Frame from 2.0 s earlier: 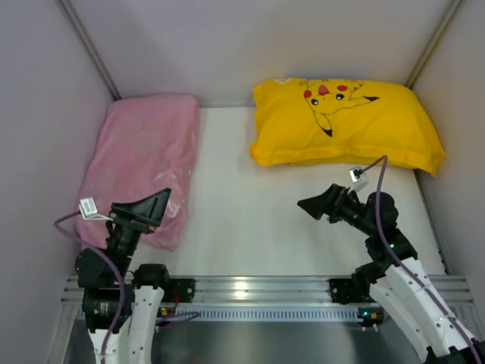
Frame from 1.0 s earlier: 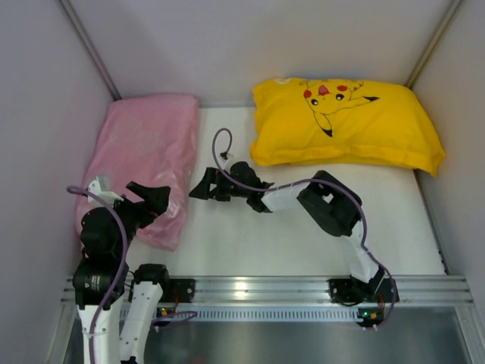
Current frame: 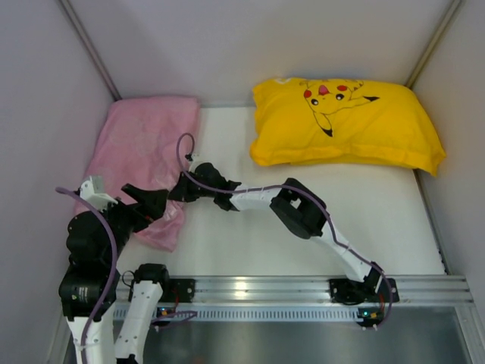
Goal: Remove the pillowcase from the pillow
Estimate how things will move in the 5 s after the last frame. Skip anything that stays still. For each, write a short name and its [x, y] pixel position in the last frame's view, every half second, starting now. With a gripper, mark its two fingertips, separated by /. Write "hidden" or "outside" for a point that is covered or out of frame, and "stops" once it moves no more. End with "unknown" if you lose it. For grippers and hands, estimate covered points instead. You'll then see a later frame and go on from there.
pink pillowcase: [141, 170] [172, 186] [212, 167] [200, 168] [188, 173] [182, 185] stops
robot's left gripper: [144, 202]/[165, 189] [154, 201]/[174, 184] [188, 206]/[197, 197] [189, 199]/[199, 192] [155, 225]/[167, 214] [168, 218]/[184, 206] [184, 197]/[201, 188] [214, 171]/[234, 170] [237, 178]/[246, 179] [237, 188]/[249, 191] [231, 185]/[249, 192]
robot's right gripper: [168, 199]/[169, 199] [211, 188]/[212, 188] [220, 147]/[221, 146] [171, 151]/[171, 151] [156, 195]/[163, 187] [204, 181]/[219, 175] [234, 193]/[251, 192] [255, 202]/[272, 203] [272, 185]/[286, 191] [267, 190]/[279, 197] [265, 191]/[276, 198]

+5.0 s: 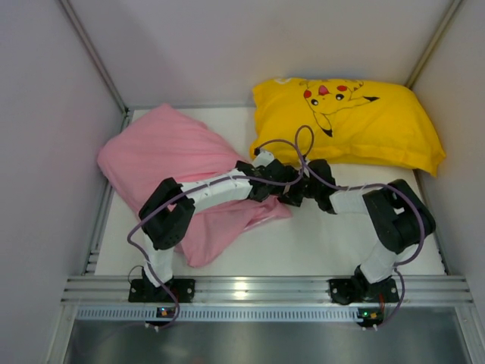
pink pillowcase: [182, 185] [182, 186] [181, 188] [182, 190] [184, 195] [185, 199] [186, 202] [187, 207] stops
white pillow with yellow-green band: [174, 174] [174, 175] [174, 176] [175, 179] [177, 183] [179, 186] [180, 189] [181, 194] stops
robot's left gripper: [230, 185]/[249, 192] [233, 181]/[233, 181] [227, 186]/[227, 186] [228, 194]/[228, 194] [227, 203]/[227, 203] [225, 214]/[225, 214] [226, 217]/[226, 217] [217, 210]/[217, 210] [214, 202]/[214, 202] [217, 189]/[217, 189] [218, 186]/[218, 186]
robot's right gripper: [265, 191]/[276, 199] [267, 195]/[279, 202] [263, 191]/[276, 194] [245, 194]/[261, 189] [248, 195]/[259, 192] [258, 184]/[259, 184] [256, 180]/[257, 180] [250, 189]/[251, 189] [247, 204]/[247, 204] [244, 208]/[244, 208] [251, 205]/[276, 200]

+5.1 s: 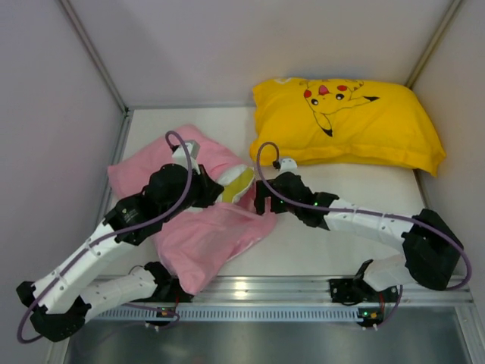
pink pillowcase: [190, 206] [194, 201] [194, 201] [194, 201] [194, 201] [204, 192] [215, 179] [227, 165] [232, 165] [235, 165] [238, 167]
white pillow with yellow-green band: [184, 193] [186, 191] [186, 191] [186, 191] [187, 191] [196, 183] [213, 172] [228, 161] [236, 161] [242, 162] [244, 164]
robot's left gripper: [221, 187]/[221, 187] [234, 191]/[234, 191] [237, 192]/[237, 192] [235, 191]/[251, 194] [229, 206]/[249, 211] [240, 227]/[241, 227] [237, 244]/[237, 244] [237, 242]/[237, 242] [235, 240]/[235, 240] [233, 240]/[233, 240] [211, 236]/[231, 238]
robot's right gripper: [255, 202]/[280, 198] [253, 185]/[273, 185] [238, 180]/[254, 188] [238, 188]/[238, 189] [238, 188]/[239, 189] [251, 176]/[251, 176] [261, 155]/[261, 156] [278, 144]/[278, 146] [296, 144]/[296, 145] [301, 143]/[301, 144] [308, 141]/[308, 142]

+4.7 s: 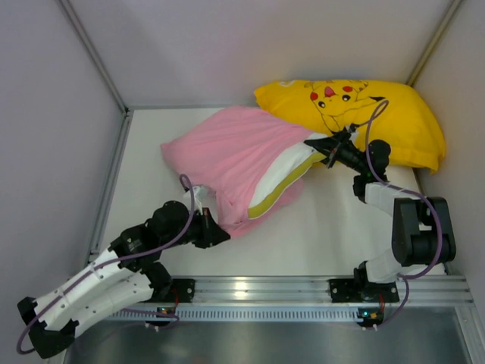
pink pillowcase: [236, 165] [239, 168] [238, 169] [237, 170] [236, 171] [254, 162] [253, 164] [242, 172] [228, 192] [222, 201] [220, 202]
white pillow with yellow-green band: [243, 162] [245, 166] [241, 168] [239, 170] [239, 171] [261, 166] [262, 171] [251, 179] [235, 198] [229, 207] [229, 210]
robot's left gripper: [229, 237]/[229, 237] [207, 228]/[229, 230] [226, 215]/[251, 219] [232, 212]/[256, 217] [236, 225]/[236, 225] [230, 219]/[230, 219] [206, 206]/[206, 206] [208, 203]/[236, 206] [240, 180]/[266, 188] [257, 182]/[281, 194] [272, 186]/[272, 186]
robot's right gripper: [305, 142]/[305, 143] [306, 145]/[306, 146] [294, 155]/[294, 156] [291, 159]/[291, 160] [291, 160]/[291, 161] [304, 149]/[304, 150] [327, 145]/[327, 146] [293, 171]/[293, 172] [283, 215]/[284, 216] stops

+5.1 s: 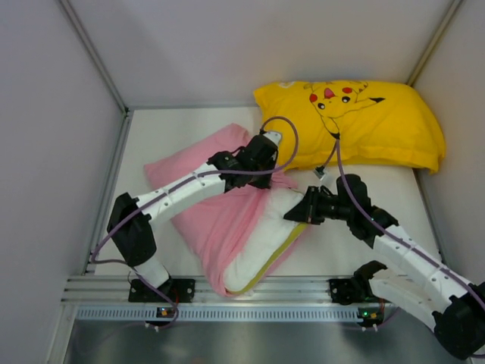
pink pillowcase: [219, 202] [205, 204] [200, 196] [196, 184] [213, 176] [233, 177] [223, 179] [208, 185] [199, 187] [197, 191] [197, 195]
white pillow with yellow-green band: [230, 210] [233, 217] [226, 206] [223, 196] [243, 185] [274, 186] [266, 187] [247, 204] [235, 206] [230, 208] [228, 209]
robot's left gripper: [266, 181]/[266, 181] [211, 172]/[224, 170] [219, 207]/[241, 207] [214, 237]/[235, 232] [227, 236]/[227, 236] [215, 222]/[215, 222] [200, 230]/[224, 227] [204, 218]/[230, 216] [207, 206]/[234, 205] [197, 211]/[224, 209] [212, 173]/[240, 174]
robot's right gripper: [285, 216]/[286, 216] [289, 217]/[290, 217] [280, 198]/[281, 198] [276, 185]/[277, 185] [293, 165]/[293, 166] [332, 143]/[332, 144] [318, 143]/[321, 150] [295, 183]/[309, 189] [290, 202]/[302, 205] [264, 150]/[279, 152] [279, 188]/[280, 188]

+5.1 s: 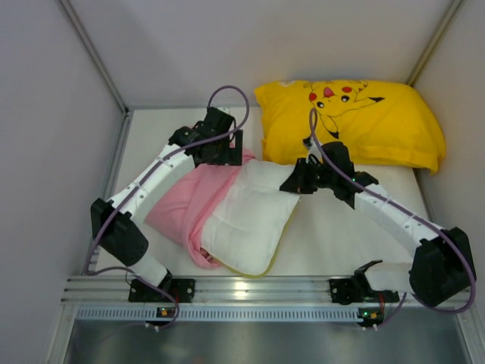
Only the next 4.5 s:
pink pillowcase: [197, 196] [194, 205] [195, 211] [184, 205] [193, 196] [196, 189] [200, 186] [215, 182] [221, 184] [229, 186]
white pillow with yellow-green band: [227, 209] [227, 217] [233, 221] [240, 202] [248, 194] [247, 196] [254, 195] [276, 189] [284, 188] [298, 186]
robot's left gripper: [209, 161]/[237, 162] [224, 163]/[249, 168] [231, 170]/[231, 170] [174, 156]/[174, 156] [191, 168]/[216, 163] [211, 219]/[237, 217] [214, 223]/[233, 220] [202, 218]/[202, 218] [191, 217]/[191, 217] [190, 212]/[218, 207]
robot's right gripper: [281, 188]/[282, 188] [279, 194]/[279, 194] [279, 191]/[280, 191] [294, 159]/[295, 158] [303, 152]/[304, 152] [303, 167]/[304, 167] [308, 165]/[309, 165] [338, 149]/[339, 150] [344, 148]/[345, 149] [359, 144]/[360, 145]

